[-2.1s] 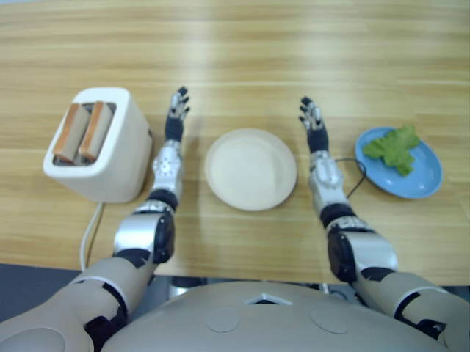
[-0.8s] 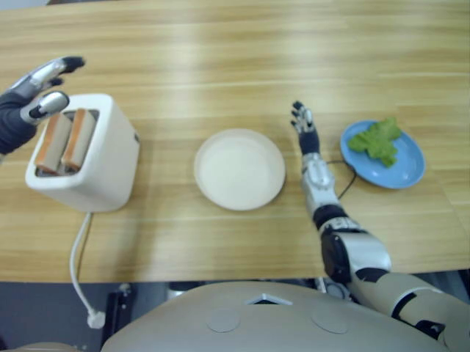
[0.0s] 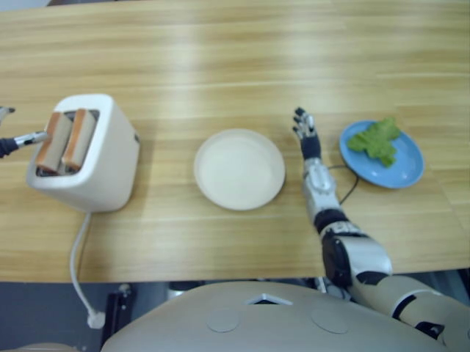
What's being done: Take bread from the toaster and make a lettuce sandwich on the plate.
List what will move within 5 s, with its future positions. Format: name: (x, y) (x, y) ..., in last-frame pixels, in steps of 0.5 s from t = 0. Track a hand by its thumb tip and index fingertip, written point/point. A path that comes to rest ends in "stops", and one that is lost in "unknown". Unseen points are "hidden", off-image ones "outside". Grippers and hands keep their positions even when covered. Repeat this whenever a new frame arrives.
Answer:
white bread slice: (61, 148) (63, 149) (64, 148) (64, 148) (65, 149) (60, 146) (47, 119) (77, 64) (195, 109) (235, 164) (238, 182)
green lettuce leaf: (376, 141) (377, 141) (377, 141) (377, 142) (377, 143) (376, 145) (375, 147) (375, 147) (376, 148) (380, 148) (383, 149)
beige plate: (239, 169) (239, 169) (240, 169) (240, 169) (241, 169) (241, 170) (242, 171) (242, 171) (242, 171) (243, 175) (243, 181)
blue plate: (382, 154) (382, 154) (382, 155) (382, 155) (383, 156) (382, 158) (381, 160) (381, 160) (383, 160) (386, 161) (388, 162)
left robot hand: (48, 135)/(15, 110) (55, 141)/(24, 119) (56, 131)/(23, 103) (63, 136)/(33, 107) (72, 147)/(46, 119) (59, 140)/(46, 120) (43, 98)/(31, 88) outside (182, 91)/(180, 79) (233, 145)/(232, 134) (239, 156)/(238, 131)
right robot hand: (310, 116)/(299, 109) (311, 118)/(301, 111) (312, 119)/(301, 113) (313, 120)/(302, 114) (314, 121)/(303, 114) (314, 122)/(303, 116) (313, 122)/(303, 118) (312, 122)/(302, 118) (314, 123)/(304, 119) (317, 124)/(308, 119) (318, 121)/(310, 115)

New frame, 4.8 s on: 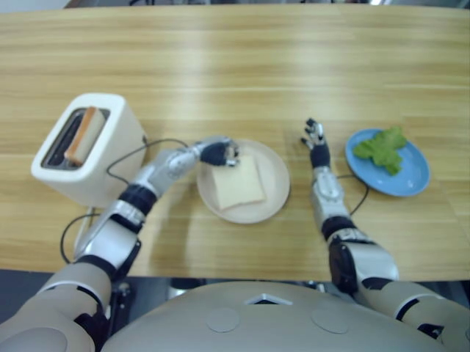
green lettuce leaf: (382, 149) (384, 148) (385, 148) (383, 146) (380, 144) (374, 144) (365, 145) (378, 147) (385, 141) (348, 126) (274, 135)
blue plate: (387, 162) (390, 161) (391, 160) (388, 159) (386, 158) (377, 158) (366, 159) (379, 158) (388, 157) stops
left robot hand: (238, 162)/(236, 149) (240, 146)/(242, 104) (236, 138)/(238, 86) (221, 143)/(221, 106) (206, 148)/(203, 125) (205, 149)/(203, 126) (204, 150)/(201, 127) (203, 150)/(200, 127) (202, 150)/(199, 128) (200, 150)/(197, 129) (193, 145)/(191, 126)
right robot hand: (319, 125)/(310, 120) (317, 116)/(309, 109) (326, 117)/(324, 106) (350, 136)/(364, 115) (375, 154)/(403, 125) (374, 159)/(394, 132) (365, 165)/(384, 139) (378, 160)/(388, 143) (390, 149)/(394, 137) (362, 134)/(364, 121) (289, 144)/(289, 130)

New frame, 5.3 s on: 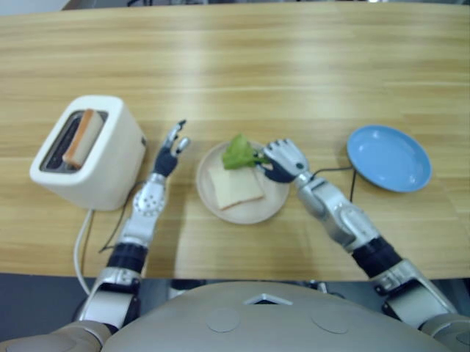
white bread slice: (87, 144) (87, 144) (89, 143) (89, 143) (86, 145) (80, 148) (79, 148) (75, 147) (56, 86) (111, 61) (208, 126)
green lettuce leaf: (242, 154) (236, 172) (231, 179) (228, 186) (225, 186) stops
blue plate: (389, 158) (389, 158) (389, 159) (389, 159) (385, 156) (377, 152) stops
left robot hand: (187, 139)/(185, 120) (188, 137)/(186, 120) (189, 138)/(187, 120) (189, 138)/(187, 120) (161, 126)/(153, 99) (115, 107)/(96, 64) (86, 134)/(62, 106) (78, 146)/(63, 119) (53, 81)/(35, 57) (103, 53)/(88, 29) (204, 118)/(201, 98)
right robot hand: (258, 166)/(256, 153) (250, 185)/(249, 171) (248, 192)/(244, 173) (250, 194)/(247, 160) (260, 182)/(263, 143) (275, 167)/(286, 132) (281, 165)/(294, 133) (282, 166)/(295, 133) (282, 167)/(295, 135) (282, 166)/(295, 136) (293, 160)/(308, 131)

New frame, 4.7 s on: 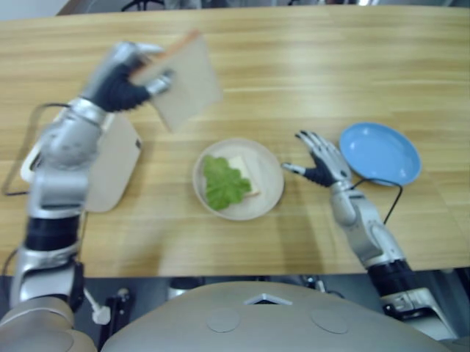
white bread slice: (231, 180) (231, 181) (233, 182) (233, 182) (233, 183) (234, 183) (230, 182) (228, 182) (235, 179) (246, 175) (248, 174)
white bread slice: (178, 81) (228, 157) (227, 155) (229, 159) (231, 172) (231, 173) (228, 175) (225, 175) (231, 170) (245, 166) (250, 164)
green lettuce leaf: (225, 183) (224, 184) (226, 185) (226, 185) (226, 186) (226, 186) (224, 185) (223, 184) (229, 181) (238, 176) (241, 175)
beige plate: (238, 179) (238, 180) (240, 180) (240, 180) (240, 181) (240, 181) (235, 179) (234, 178) (239, 176) (245, 173) (246, 173)
left robot hand: (170, 75)/(163, 50) (226, 147)/(227, 131) (222, 140)/(223, 128) (223, 145)/(222, 132) (226, 159)/(223, 146) (226, 161)/(222, 148) (223, 163)/(219, 149) (229, 166)/(231, 141) (237, 162)/(245, 116) (229, 148)/(228, 101) (200, 144)/(199, 119)
right robot hand: (282, 165)/(295, 135) (301, 156)/(317, 128) (300, 158)/(316, 129) (299, 158)/(316, 130) (288, 169)/(299, 137) (242, 216)/(233, 168) (234, 221)/(225, 178) (230, 224)/(220, 184) (235, 220)/(227, 180) (259, 194)/(250, 147) (290, 177)/(282, 143)

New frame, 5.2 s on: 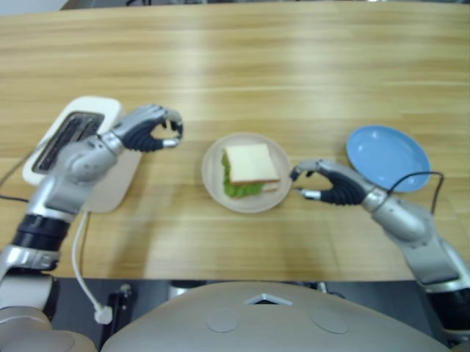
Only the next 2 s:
white bread slice: (248, 174) (248, 173) (239, 152) (232, 134) (231, 129)
white bread slice: (251, 164) (251, 164) (240, 143) (231, 125) (229, 117)
green lettuce leaf: (242, 174) (240, 174) (232, 153) (226, 135) (224, 130)
beige plate: (247, 172) (246, 172) (236, 151) (228, 131) (227, 124)
left robot hand: (178, 142)/(181, 133) (194, 228)/(201, 226) (211, 204)/(217, 200) (217, 158)/(222, 143) (205, 119)/(209, 86)
right robot hand: (297, 191)/(292, 179) (280, 241)/(271, 235) (267, 207)/(261, 201) (263, 164)/(260, 152) (271, 137)/(272, 112)

